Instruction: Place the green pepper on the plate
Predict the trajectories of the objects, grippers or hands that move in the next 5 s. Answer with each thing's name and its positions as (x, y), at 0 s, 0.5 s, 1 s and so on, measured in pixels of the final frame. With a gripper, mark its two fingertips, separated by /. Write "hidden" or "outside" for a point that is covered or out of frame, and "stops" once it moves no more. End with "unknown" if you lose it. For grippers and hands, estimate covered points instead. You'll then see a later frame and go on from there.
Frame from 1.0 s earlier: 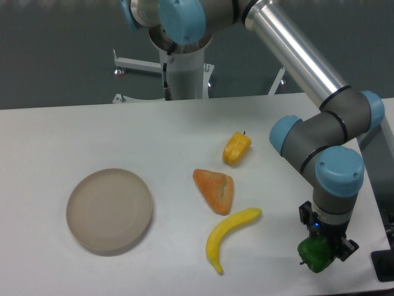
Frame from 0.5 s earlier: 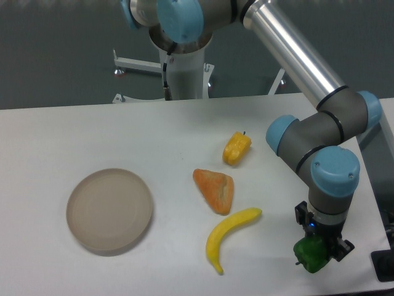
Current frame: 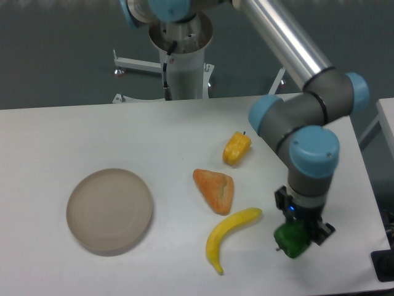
green pepper: (292, 239) (218, 199) (154, 198) (128, 199) (115, 197) (109, 197) stops
gripper: (308, 239)/(297, 229) (234, 192)/(223, 185) (159, 194)/(146, 189) (136, 194)/(125, 191) (121, 191)/(109, 187) (117, 193)/(106, 189) (117, 194)/(106, 189) (118, 194)/(106, 190) (124, 196)/(97, 185) (134, 191)/(103, 179) (212, 181)/(180, 168)

